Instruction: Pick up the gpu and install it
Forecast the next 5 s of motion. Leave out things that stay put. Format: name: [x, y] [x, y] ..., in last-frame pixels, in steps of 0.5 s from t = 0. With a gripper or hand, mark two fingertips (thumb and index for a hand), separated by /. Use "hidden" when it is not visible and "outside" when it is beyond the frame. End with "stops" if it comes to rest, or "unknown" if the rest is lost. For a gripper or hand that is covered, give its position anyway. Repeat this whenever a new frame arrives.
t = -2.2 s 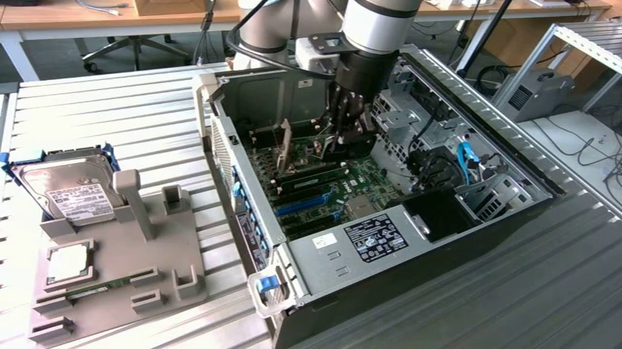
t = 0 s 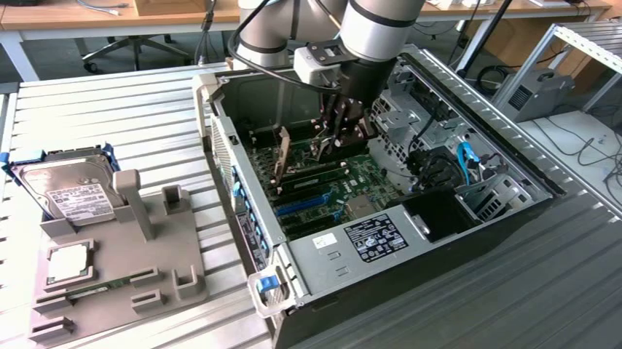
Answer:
black graphics card: [328, 151] [329, 153] [329, 155] [329, 157] [329, 160] [331, 162] [334, 165] stops
gripper: [329, 144]/[334, 152] [329, 146]/[333, 153] [329, 148]/[334, 156] [331, 151]/[336, 159] [332, 154]/[337, 162] [333, 156]/[338, 164] [336, 161]/[341, 168] stops

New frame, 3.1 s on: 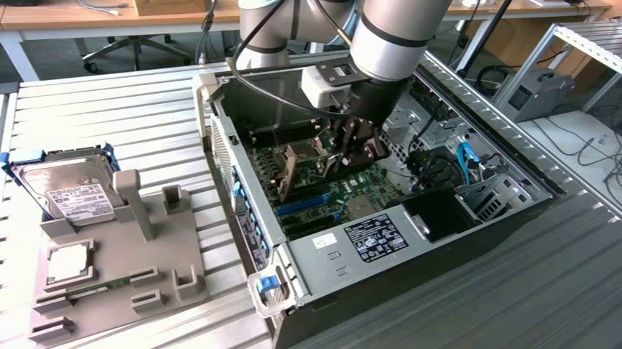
black graphics card: [334, 166] [334, 167] [333, 168] [333, 169] [332, 169] [330, 170] [327, 171] [323, 173] [317, 177] [312, 182] [307, 185]
gripper: [336, 161]/[341, 169] [337, 163]/[342, 171] [337, 163]/[342, 171] [336, 164]/[341, 172] [335, 164]/[340, 172] [331, 166]/[336, 174] [329, 168]/[334, 176] [324, 171]/[329, 179] [321, 174]/[325, 182] [314, 177]/[318, 185] [307, 183]/[311, 191]

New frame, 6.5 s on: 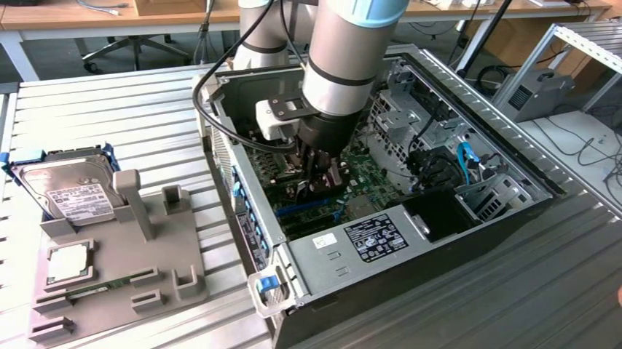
human hand: outside [617, 245]/[621, 239] [617, 246]/[621, 240] [616, 246]/[621, 239] [616, 239]/[621, 224] [616, 232]/[620, 209] [616, 225]/[620, 193] [616, 221]/[620, 184] outside outside outside

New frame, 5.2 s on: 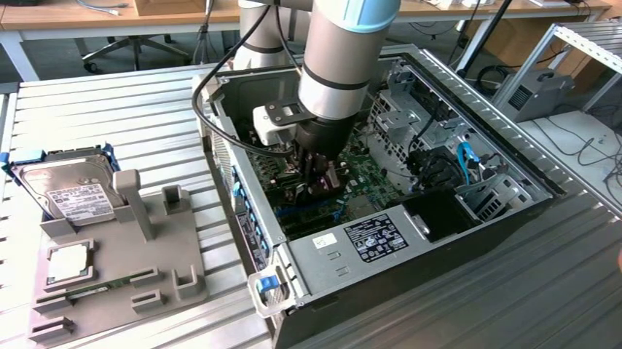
gripper: [305, 191]/[309, 198] [304, 190]/[308, 198] [304, 190]/[308, 198] [304, 190]/[308, 198] [303, 190]/[307, 198] [303, 190]/[307, 198] [303, 191]/[307, 199] [303, 191]/[307, 199] [301, 188]/[309, 202] [302, 185]/[310, 199] [304, 175]/[312, 190]

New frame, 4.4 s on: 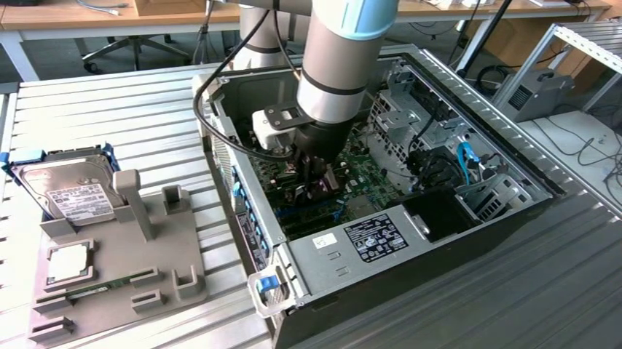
gripper: [302, 186]/[310, 201] [303, 177]/[311, 192] [307, 176]/[313, 186] [316, 179]/[316, 179] [318, 179]/[318, 179] [318, 179]/[318, 179] [310, 181]/[310, 182] [301, 187]/[301, 188] stops

